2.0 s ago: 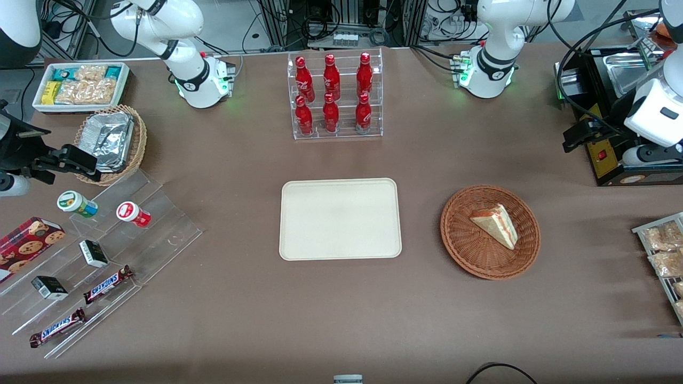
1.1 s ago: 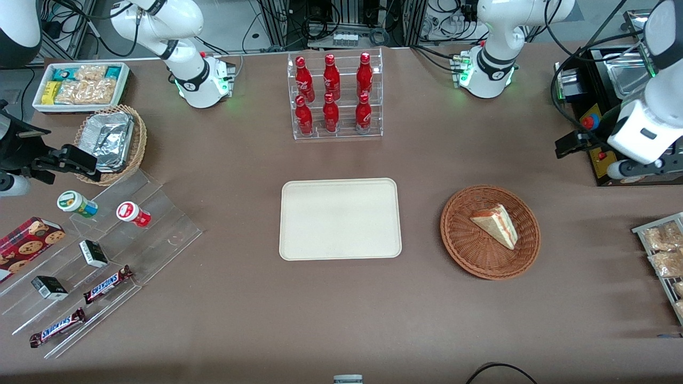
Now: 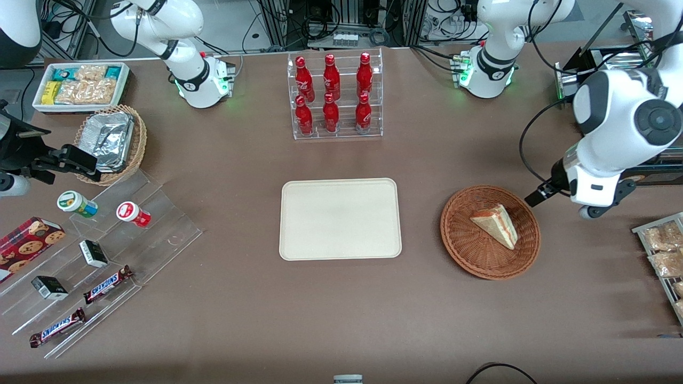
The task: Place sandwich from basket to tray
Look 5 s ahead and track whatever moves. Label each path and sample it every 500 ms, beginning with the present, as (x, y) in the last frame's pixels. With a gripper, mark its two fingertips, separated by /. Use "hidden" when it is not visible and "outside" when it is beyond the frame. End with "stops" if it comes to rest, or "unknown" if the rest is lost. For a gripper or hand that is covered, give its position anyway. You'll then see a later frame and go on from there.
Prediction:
triangular sandwich: (496, 225) (496, 225) (496, 225) (496, 225) (494, 224) (491, 223) (487, 221) (463, 218) (432, 215) (407, 212) (381, 210)
gripper: (529, 201)/(554, 182) (500, 212)/(523, 192) (491, 220)/(513, 201) (489, 225)/(506, 208) (493, 219)/(496, 215) (497, 213)/(500, 211) (492, 206)/(495, 205) (466, 199)/(470, 199) (430, 195)/(434, 195) (408, 193)/(411, 193) (384, 190)/(387, 190)

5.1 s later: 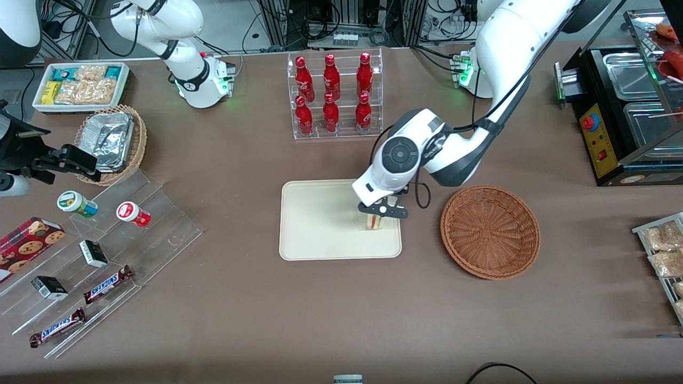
triangular sandwich: (375, 209) (369, 214) (366, 218) stops
gripper: (379, 191)/(383, 192) (369, 199)/(372, 199) (370, 203)/(373, 204) (366, 206)/(369, 206) (363, 207)/(376, 208) (350, 206)/(379, 207) (351, 209)/(379, 207) (356, 216)/(387, 211) (406, 231)/(438, 218) (467, 232)/(500, 215) (532, 212)/(569, 198)

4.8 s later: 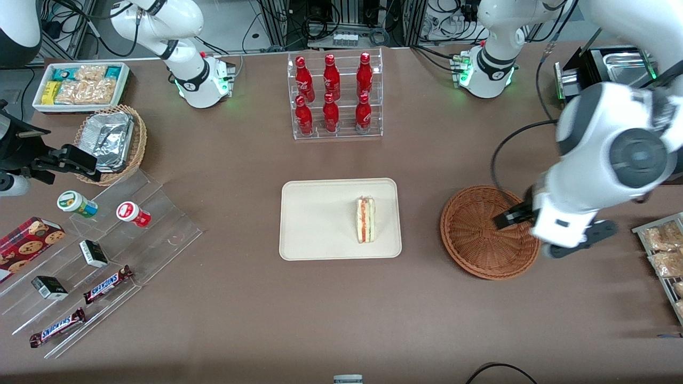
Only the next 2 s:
gripper: (501, 223)/(536, 207) (556, 199)/(595, 186) (566, 175)/(609, 160) (560, 155)/(607, 145) (566, 144)/(615, 136)

